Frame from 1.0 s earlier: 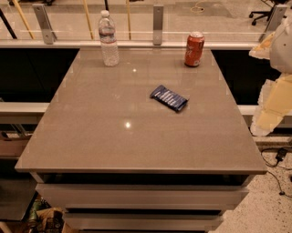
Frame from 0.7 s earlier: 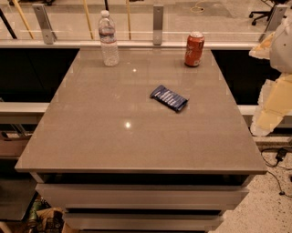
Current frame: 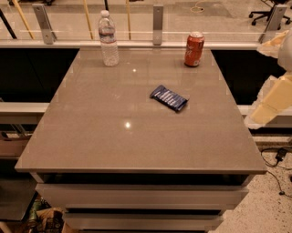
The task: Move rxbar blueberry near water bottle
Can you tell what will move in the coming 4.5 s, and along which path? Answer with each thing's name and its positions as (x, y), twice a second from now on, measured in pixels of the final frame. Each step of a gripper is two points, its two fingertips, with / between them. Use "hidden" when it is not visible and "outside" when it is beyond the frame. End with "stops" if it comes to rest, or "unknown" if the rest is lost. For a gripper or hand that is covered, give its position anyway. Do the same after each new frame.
robot gripper: (249, 124)/(259, 49) (231, 114)/(257, 49) (216, 110)/(247, 55) (203, 110)/(235, 63) (189, 114)/(219, 72) (182, 114)/(214, 74) (178, 113)/(209, 77) (177, 113)/(205, 80) stops

